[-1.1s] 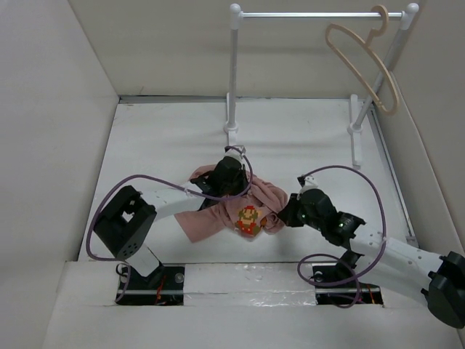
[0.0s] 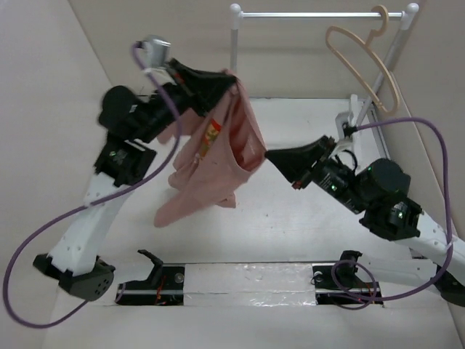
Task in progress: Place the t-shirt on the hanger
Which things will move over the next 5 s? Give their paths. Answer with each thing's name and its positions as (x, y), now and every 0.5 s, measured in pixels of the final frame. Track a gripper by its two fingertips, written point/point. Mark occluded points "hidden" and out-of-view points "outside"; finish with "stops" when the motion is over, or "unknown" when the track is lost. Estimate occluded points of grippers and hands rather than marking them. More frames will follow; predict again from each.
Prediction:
pink t-shirt: (213, 151) (214, 153) (214, 155) (215, 158) (216, 160) (216, 163) (217, 165) (218, 168) (219, 170) (219, 173) (220, 175)
robot's left gripper: (236, 75)/(236, 75) (266, 176)/(266, 176) (251, 175)/(252, 176) (234, 201)/(243, 203) (240, 197)/(240, 197) (237, 168)/(237, 168) (230, 176)/(236, 176) (240, 187)/(249, 188) (241, 187)/(248, 188) (243, 184)/(249, 185) (244, 184)/(244, 184)
robot's right gripper: (264, 150)/(264, 150) (285, 208)/(285, 208) (296, 204)/(296, 204) (296, 202)/(296, 202) (296, 204)/(296, 204) (295, 207)/(295, 207) (289, 209)/(297, 210) (269, 202)/(278, 201) (256, 208)/(264, 205) (256, 212)/(264, 209) (258, 210)/(260, 209)

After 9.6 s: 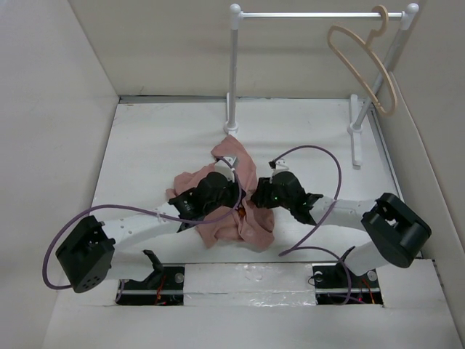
robot's left gripper: (244, 192)/(244, 192) (243, 187)/(243, 187) (241, 185)/(241, 185) (244, 190)/(248, 192) (259, 190)/(269, 195) (270, 188)/(272, 189) (266, 184)/(266, 184) (265, 185)/(265, 185) (269, 187)/(269, 187) (273, 193)/(273, 193) (273, 199)/(273, 199)
robot's right gripper: (252, 196)/(262, 194) (251, 202)/(263, 200) (254, 184)/(255, 183) (265, 178)/(265, 178) (274, 180)/(274, 180) (271, 181)/(271, 181) (276, 182)/(276, 182) (278, 182)/(279, 182) (296, 171)/(297, 171) (356, 62)/(366, 65) (386, 51)/(408, 59)

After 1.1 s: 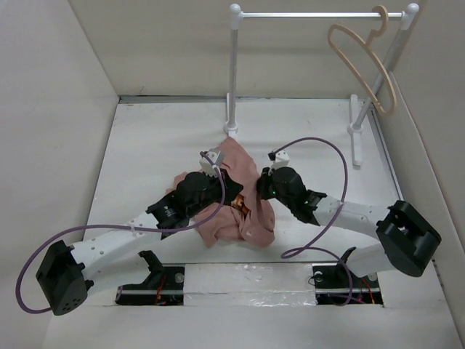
beige hanger: (364, 63) (364, 63) (364, 63) (364, 63) (364, 63) (364, 63) (364, 63) (364, 63) (364, 63) (364, 63) (371, 57)
robot's left gripper: (241, 185)/(241, 185) (253, 194)/(259, 197) (260, 190)/(270, 195) (271, 188)/(271, 188) (266, 184)/(266, 184) (266, 185)/(266, 185) (270, 187)/(270, 187) (273, 194)/(273, 194) (273, 199)/(273, 199) stops
robot's right gripper: (255, 182)/(255, 182) (267, 178)/(267, 178) (275, 180)/(275, 180) (272, 181)/(272, 181) (276, 182)/(276, 182) (275, 184)/(281, 182) (300, 166)/(300, 166) (362, 54)/(380, 60) (384, 56)/(405, 63) (367, 67)/(372, 68) (372, 64)/(373, 64)

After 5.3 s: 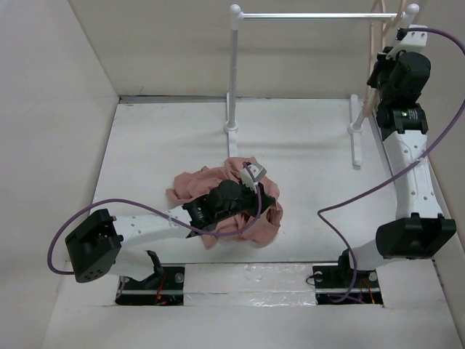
pink t-shirt: (228, 201) (228, 201) (232, 199) (231, 196) (230, 194) (229, 193) (229, 191) (228, 184) (226, 175) stops
beige hanger: (379, 51) (357, 95) (317, 159) (304, 183) (301, 190) (295, 189) (274, 182) (246, 168) (241, 152) (248, 151) (248, 152)
robot's left gripper: (273, 199)/(273, 199) (266, 192)/(266, 192) (251, 155)/(251, 155) (241, 136)/(241, 136) (245, 138)/(245, 138) (245, 138)/(245, 138) (262, 148)/(262, 148) (276, 162)/(276, 162) (257, 156)/(267, 162) (236, 147)/(249, 150) (230, 124)/(243, 120)
robot's right gripper: (380, 61)/(382, 62) (354, 106)/(355, 106) (322, 175)/(324, 175) (313, 204)/(314, 204) (311, 204)/(312, 204) (308, 194)/(309, 193) (285, 188)/(286, 187) (249, 178)/(250, 178) (260, 166)/(261, 166) stops

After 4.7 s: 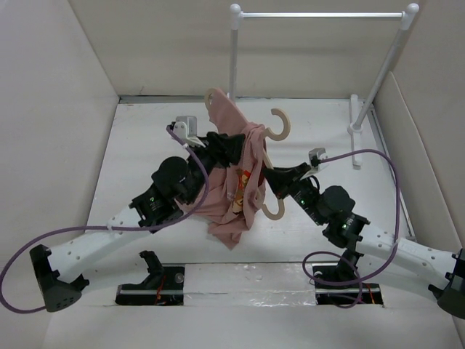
beige hanger: (248, 151) (248, 153) (246, 154) (245, 151) (239, 149) (234, 147) (232, 147) (231, 144) (232, 139) (232, 134) (232, 133)
robot's left gripper: (228, 135)/(242, 135) (236, 124)/(248, 120) (241, 133)/(251, 129) (239, 130)/(252, 125) (243, 125)/(245, 124) (234, 129)/(235, 129) (235, 131)/(236, 131) (235, 132)/(236, 131) (230, 122)/(231, 121) (233, 105)/(233, 105) (234, 105)/(235, 104)
robot's right gripper: (263, 166)/(264, 166) (259, 169)/(260, 168) (258, 166)/(260, 165) (255, 166)/(256, 165) (248, 164)/(249, 163) (243, 169)/(256, 162) (252, 192)/(253, 191) (242, 195)/(252, 190) (242, 201)/(242, 200) (243, 214)/(243, 214) (246, 216)/(246, 216)

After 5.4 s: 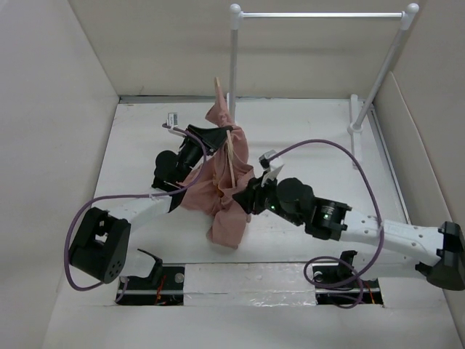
pink t-shirt: (221, 177) (223, 180) (224, 180) (224, 181) (224, 181) (222, 179) (223, 182) (222, 181) (222, 181) (227, 182) (238, 183)
beige hanger: (227, 144) (229, 151) (230, 153) (231, 154) (231, 154) (230, 152) (232, 157) (230, 153) (231, 153) (239, 154) (260, 156)
robot's left gripper: (229, 127)/(229, 126) (231, 133)/(232, 132) (233, 135)/(233, 134) (236, 137)/(236, 136) (235, 136)/(235, 136) (233, 135)/(233, 134) (237, 140)/(237, 139) (235, 138)/(235, 137) (234, 139)/(233, 138) (236, 133)/(239, 129) (218, 121)/(226, 120)
robot's right gripper: (233, 194)/(240, 190) (240, 192)/(256, 184) (251, 173)/(251, 173) (244, 199)/(258, 192) (244, 195)/(244, 195) (232, 178)/(232, 178) (230, 183)/(233, 182) (225, 194)/(233, 189) (227, 189)/(232, 186) (249, 188)/(252, 187) (268, 188)/(270, 187)

